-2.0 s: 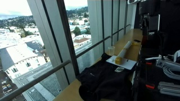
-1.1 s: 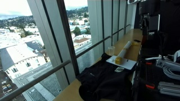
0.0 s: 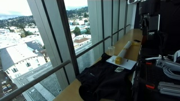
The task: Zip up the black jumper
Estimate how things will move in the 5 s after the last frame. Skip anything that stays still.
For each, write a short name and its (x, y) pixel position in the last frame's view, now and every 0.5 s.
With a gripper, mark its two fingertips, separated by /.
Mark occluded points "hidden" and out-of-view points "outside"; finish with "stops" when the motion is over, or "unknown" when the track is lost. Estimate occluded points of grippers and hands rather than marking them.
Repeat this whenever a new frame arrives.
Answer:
gripper: (145, 35)/(150, 39) (145, 35)/(150, 39) (145, 35)/(150, 39) (136, 35)/(139, 40) (128, 41)/(130, 47) (123, 48)/(124, 53) (117, 55)/(116, 60) (113, 60)/(112, 66) (115, 63)/(113, 68) (116, 63)/(115, 68) (116, 63)/(114, 68)

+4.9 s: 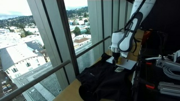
gripper: (117, 63)/(115, 68) (114, 64)/(112, 68) (114, 65)/(111, 70) (113, 67)/(112, 69) (112, 69)/(112, 69) (112, 70)/(112, 70) (112, 70)/(112, 71) (112, 73)/(112, 73) (110, 74)/(110, 75) (106, 77)/(106, 78) (103, 82)/(103, 82)

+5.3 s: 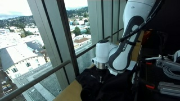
gripper: (101, 84)/(101, 84) (96, 86)/(96, 87) (94, 89)/(94, 90) (93, 93)/(93, 94) (89, 93)/(89, 94) (88, 93)/(88, 94) (86, 91)/(85, 99) (95, 80)/(94, 91) (111, 68)/(111, 77) (118, 54)/(117, 60) (119, 46)/(118, 51)

